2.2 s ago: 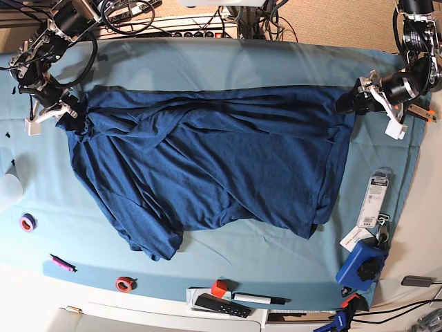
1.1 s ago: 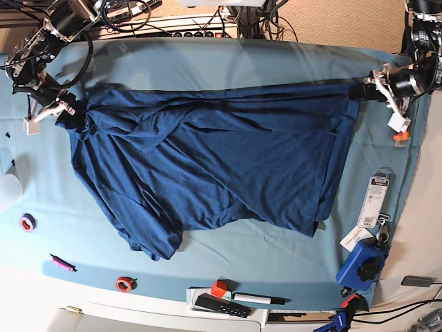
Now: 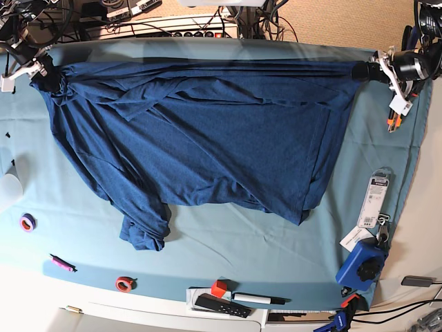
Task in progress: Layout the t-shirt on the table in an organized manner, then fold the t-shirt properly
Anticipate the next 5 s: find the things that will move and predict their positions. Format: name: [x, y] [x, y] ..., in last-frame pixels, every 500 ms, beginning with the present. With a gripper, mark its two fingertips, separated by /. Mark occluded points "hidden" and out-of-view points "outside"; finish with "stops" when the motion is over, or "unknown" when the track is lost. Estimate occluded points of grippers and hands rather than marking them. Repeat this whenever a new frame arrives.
blue long-sleeved t-shirt: [200, 135] [197, 132] [194, 128] [193, 125] stops
robot's left gripper: [358, 81]/[357, 81] [359, 80]/[359, 80] [361, 81]/[357, 80] [362, 83]/[356, 80] [361, 83]/[354, 80] [361, 83]/[354, 80] [360, 93]/[353, 89] [364, 131]/[357, 126] [379, 198]/[370, 194] [324, 222]/[313, 216] [277, 198]/[267, 191]
robot's right gripper: [62, 85]/[61, 84] [52, 83]/[51, 83] [51, 82]/[50, 81] [52, 85]/[47, 82] [44, 89]/[38, 85] [38, 90]/[31, 87] [2, 146]/outside [67, 169]/[57, 168] [87, 191]/[76, 190] [95, 189]/[84, 188] [115, 213]/[95, 214]

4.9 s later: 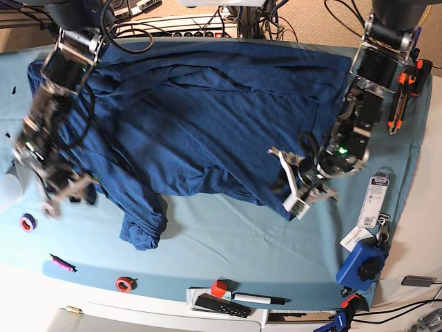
robot's right gripper: [106, 202]/[89, 202] [152, 246]/[132, 245] [138, 242]/[138, 242] [126, 255]/[114, 255] [118, 225]/[103, 223] [124, 231]/[109, 228] [138, 227]/[123, 223] [132, 227]/[117, 223] [133, 228]/[119, 222] [129, 225]/[129, 224] [119, 273]/[119, 272]

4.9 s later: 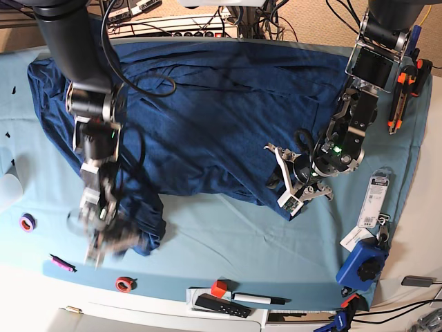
robot's left gripper: [281, 197]/[271, 190] [281, 197]/[271, 190] [288, 198]/[278, 191] [288, 198]/[278, 191] [288, 198]/[278, 191] [288, 198]/[279, 191] [288, 198]/[279, 191] [290, 199]/[280, 193] [310, 208]/[297, 204] [310, 225]/[297, 221] [292, 218]/[280, 213]
robot's right gripper: [121, 258]/[120, 258] [180, 302]/[179, 302] [226, 327]/[225, 327] [210, 313]/[194, 313] [148, 253]/[135, 254] [118, 181]/[101, 183] [115, 183]/[98, 184] [113, 186]/[112, 186] [102, 190]/[101, 190] stops

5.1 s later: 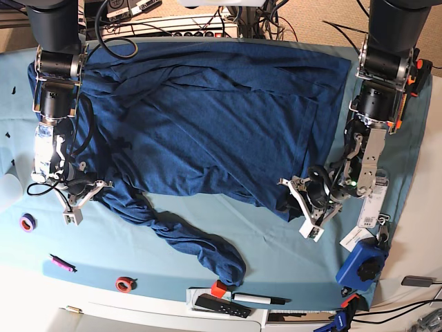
robot's left gripper: [292, 217]/[280, 212] [295, 215]/[282, 210] [279, 212]/[278, 212] [307, 210]/[306, 210] [305, 205]/[304, 205] [321, 205]/[320, 204] [318, 195]/[318, 195] [332, 215]/[318, 212] [332, 212]/[320, 212] [301, 210]/[290, 210] [293, 216]/[292, 216]
robot's right gripper: [102, 190]/[101, 189] [102, 189]/[101, 189] [102, 190]/[101, 189] [101, 190]/[100, 190] [99, 190]/[97, 190] [93, 190]/[92, 189] [84, 188]/[83, 188] [86, 189]/[85, 188] [90, 190]/[89, 190] stops

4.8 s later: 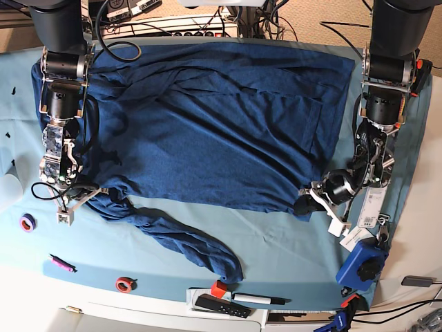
blue long-sleeved t-shirt: [198, 133] [198, 133] [198, 129] [194, 118] [191, 111] [189, 108] stops
robot's left gripper: [300, 216]/[299, 216] [302, 222]/[301, 222] [322, 199]/[322, 199] [324, 171]/[323, 171] [325, 145]/[324, 145] [326, 142]/[325, 142] [321, 136]/[320, 135] [324, 132]/[320, 128] [384, 194]/[378, 191] [415, 201]/[408, 199] [409, 199]/[402, 197]
robot's right gripper: [90, 190]/[89, 190] [95, 196]/[93, 196] [71, 166]/[69, 166] [65, 145]/[64, 145] [65, 135]/[64, 134] [61, 126]/[59, 126] [58, 120]/[57, 120] [62, 113]/[57, 113] [61, 127]/[46, 125] [65, 179]/[51, 175] [140, 213]/[116, 216]

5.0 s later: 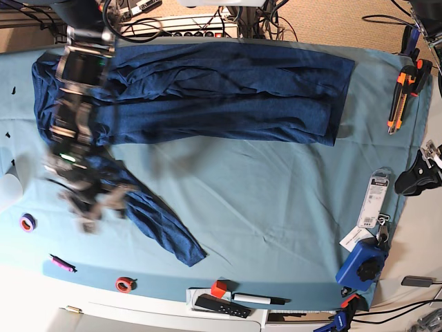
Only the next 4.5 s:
blue long-sleeved t-shirt: [189, 105] [189, 105] [188, 104] [189, 98] [192, 95] stops
robot's left gripper: [409, 199]/[402, 197] [409, 199]/[402, 197] [406, 199]/[399, 197] [405, 199]/[398, 197] [405, 199]/[398, 198] [405, 200]/[398, 198] [405, 200]/[398, 198] [363, 192]/[357, 191] [331, 179]/[325, 176] [331, 180]/[325, 177]
robot's right gripper: [140, 213]/[116, 216] [172, 220]/[150, 222] [145, 219]/[143, 219] [146, 175]/[144, 175] [175, 116]/[173, 117] [228, 100]/[226, 101] [237, 94]/[218, 110] [200, 122]/[177, 133] [235, 110]/[216, 119] [240, 111]/[238, 112]

